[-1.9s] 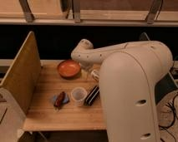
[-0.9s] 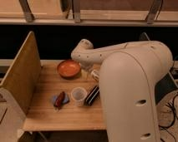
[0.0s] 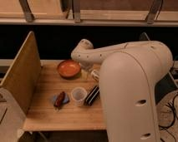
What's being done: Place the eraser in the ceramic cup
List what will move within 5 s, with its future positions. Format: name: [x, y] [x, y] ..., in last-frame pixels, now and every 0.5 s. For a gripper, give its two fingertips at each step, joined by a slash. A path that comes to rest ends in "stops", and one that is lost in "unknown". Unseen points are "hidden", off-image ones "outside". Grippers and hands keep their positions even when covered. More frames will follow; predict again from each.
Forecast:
robot's right gripper: [93, 65]/[86, 80] [93, 65]/[86, 80] [97, 66]/[85, 77] [100, 75]/[84, 82] [104, 76]/[88, 81] [106, 78]/[89, 81] [109, 88]/[93, 83] [101, 88]/[85, 86] [102, 90]/[86, 89] [102, 92]/[86, 91] [100, 93]/[88, 92]

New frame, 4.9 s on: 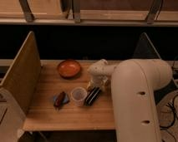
black eraser with white stripes: [93, 96] [94, 95] [100, 87] [97, 72] [91, 72] [85, 73] [82, 71] [77, 73] [74, 81] [74, 84] [74, 84]
robot's right gripper: [101, 93]/[87, 92] [96, 92]/[92, 92] [100, 82]/[99, 82] [97, 67]/[96, 67] [86, 62]/[84, 63] [80, 66]/[79, 67] [77, 65]/[76, 65] [72, 64]/[71, 65] [69, 73]/[68, 73] [70, 75]/[69, 76] [70, 76]/[68, 77]

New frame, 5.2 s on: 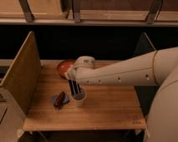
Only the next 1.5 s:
robot's right gripper: [70, 76]/[68, 77] [70, 76]/[68, 77] [70, 76]/[69, 77] [74, 73]/[64, 79]

